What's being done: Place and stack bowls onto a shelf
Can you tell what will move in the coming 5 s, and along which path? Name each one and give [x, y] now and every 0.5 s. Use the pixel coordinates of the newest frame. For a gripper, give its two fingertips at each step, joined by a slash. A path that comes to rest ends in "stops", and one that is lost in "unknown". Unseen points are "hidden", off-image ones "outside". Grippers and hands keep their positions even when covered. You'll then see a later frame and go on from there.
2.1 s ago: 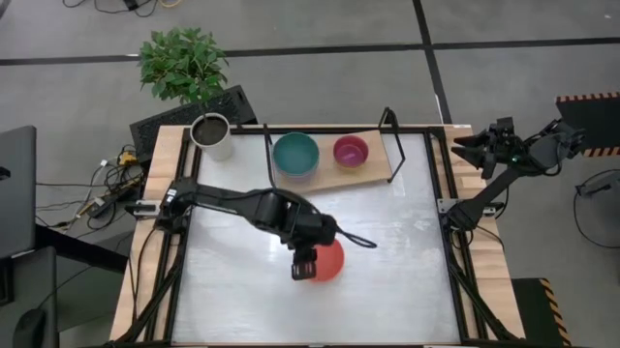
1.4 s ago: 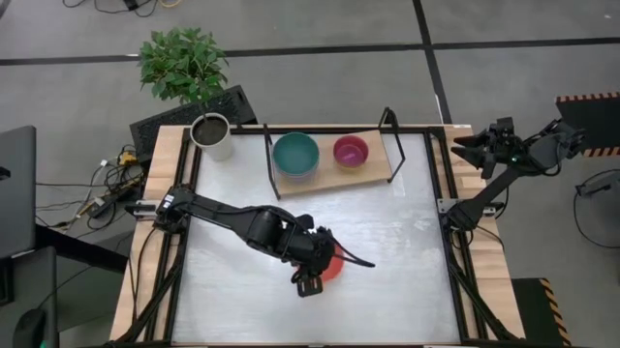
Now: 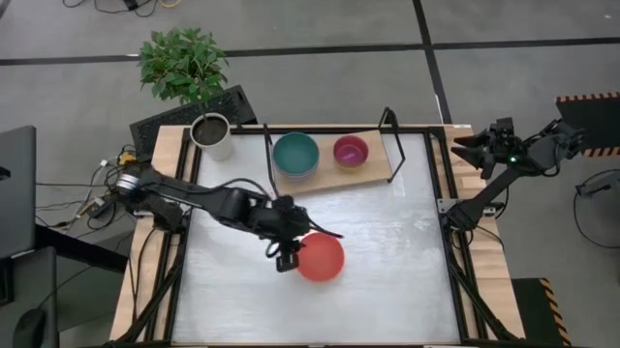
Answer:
red bowl: [319, 257] [319, 257] [319, 257] [319, 257] [319, 257] [322, 253] [329, 241] [326, 194] [306, 142] [298, 141] [296, 146]
robot's left gripper: [305, 236]/[306, 245] [288, 226]/[293, 234] [305, 226]/[313, 237] [315, 225]/[323, 236] [311, 228]/[318, 240] [308, 236]/[312, 244] [316, 235]/[316, 235] [318, 167]/[318, 167] [294, 112]/[294, 112] [296, 121]/[296, 121] [290, 128]/[290, 128]

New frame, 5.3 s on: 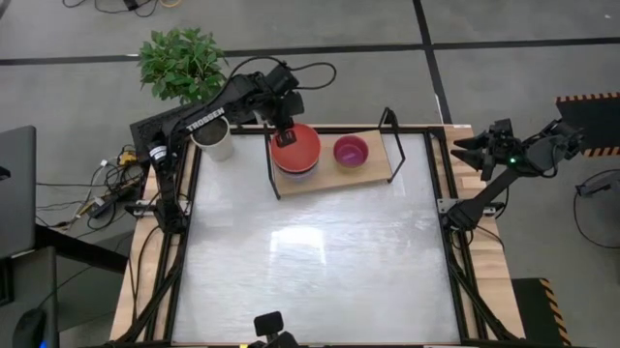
robot's left gripper: [293, 126]/[293, 126] [295, 131]/[295, 131] [293, 120]/[295, 129] [298, 115]/[299, 119] [296, 125]/[296, 125] [296, 125]/[296, 125] [318, 110]/[318, 110] [319, 128]/[319, 128] [323, 161]/[323, 161] [300, 181]/[300, 181] [258, 159]/[258, 159]
robot's right gripper: [450, 151]/[453, 142] [450, 151]/[453, 142] [450, 151]/[453, 143] [450, 151]/[453, 143] [450, 151]/[453, 143] [450, 151]/[453, 143] [451, 150]/[453, 142] [452, 151]/[453, 143] [458, 141]/[456, 132] [482, 130]/[472, 119] [480, 126]/[473, 116]

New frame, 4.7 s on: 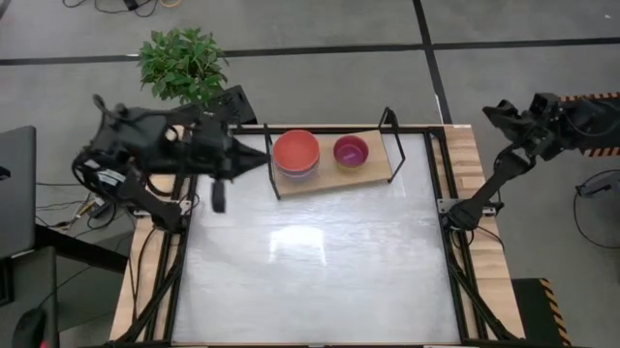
robot's left gripper: [275, 163]/[275, 163] [250, 158]/[250, 158] [203, 132]/[203, 132] [207, 170]/[207, 170] [211, 191]/[211, 191] [215, 185]/[215, 185] [216, 179]/[216, 179] [218, 183]/[218, 183] [232, 199]/[232, 199] [239, 199]/[239, 199] [240, 195]/[240, 195]
robot's right gripper: [493, 117]/[482, 109] [478, 127]/[471, 119] [477, 135]/[470, 125] [490, 147]/[478, 133] [477, 171]/[464, 156] [447, 209]/[435, 194] [435, 219]/[423, 204] [417, 227]/[406, 215] [405, 217]/[396, 206] [405, 203]/[397, 192] [396, 200]/[392, 188]

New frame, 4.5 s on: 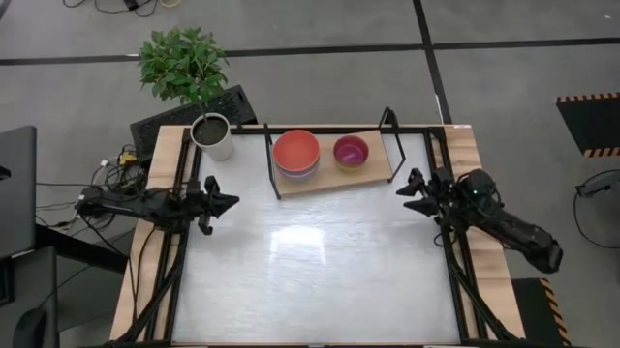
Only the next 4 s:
robot's right gripper: [405, 203]/[397, 192] [396, 200]/[392, 188] [397, 205]/[391, 193] [390, 177]/[394, 167] stops

